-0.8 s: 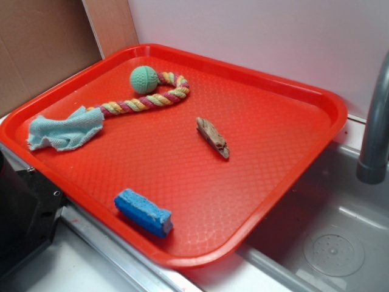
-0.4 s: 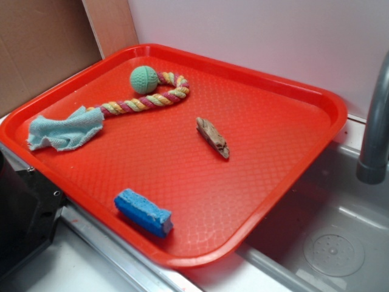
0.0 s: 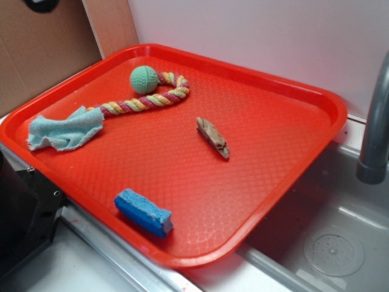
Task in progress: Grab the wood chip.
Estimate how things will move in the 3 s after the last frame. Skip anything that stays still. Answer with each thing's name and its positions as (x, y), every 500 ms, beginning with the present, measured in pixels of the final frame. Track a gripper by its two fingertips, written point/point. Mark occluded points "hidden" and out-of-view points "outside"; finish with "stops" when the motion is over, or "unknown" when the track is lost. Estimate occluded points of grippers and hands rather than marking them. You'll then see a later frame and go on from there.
robot's right gripper: outside (112, 1)/(100, 24) (177, 38)/(155, 65) (205, 72)/(182, 99) (225, 113)/(202, 141) (227, 124)/(208, 147) (223, 127)/(212, 141)

